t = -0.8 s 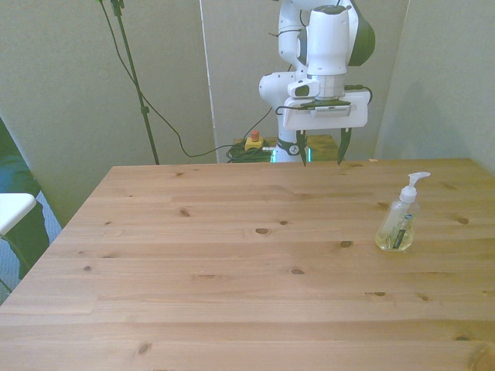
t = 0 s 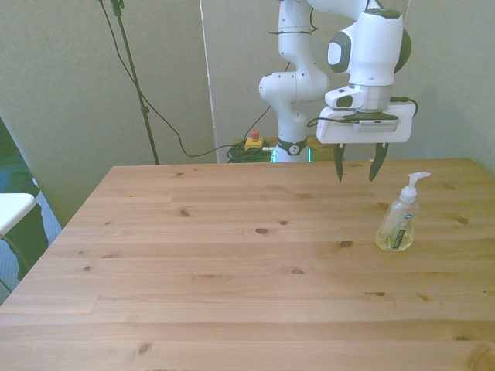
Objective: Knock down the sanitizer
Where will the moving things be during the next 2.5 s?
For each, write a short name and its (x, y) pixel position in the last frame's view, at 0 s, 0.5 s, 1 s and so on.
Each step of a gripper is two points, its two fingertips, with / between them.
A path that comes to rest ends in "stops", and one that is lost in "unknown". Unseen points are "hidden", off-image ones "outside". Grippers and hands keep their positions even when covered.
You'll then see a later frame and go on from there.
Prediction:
clear sanitizer pump bottle: (400, 220) (400, 220) (400, 220) (416, 236) (431, 252) (447, 268)
robot gripper: (340, 182)/(370, 181) (364, 199)/(381, 199) (379, 213)/(383, 213) (373, 207)/(378, 208) (366, 201)/(374, 202) (360, 196)/(370, 196)

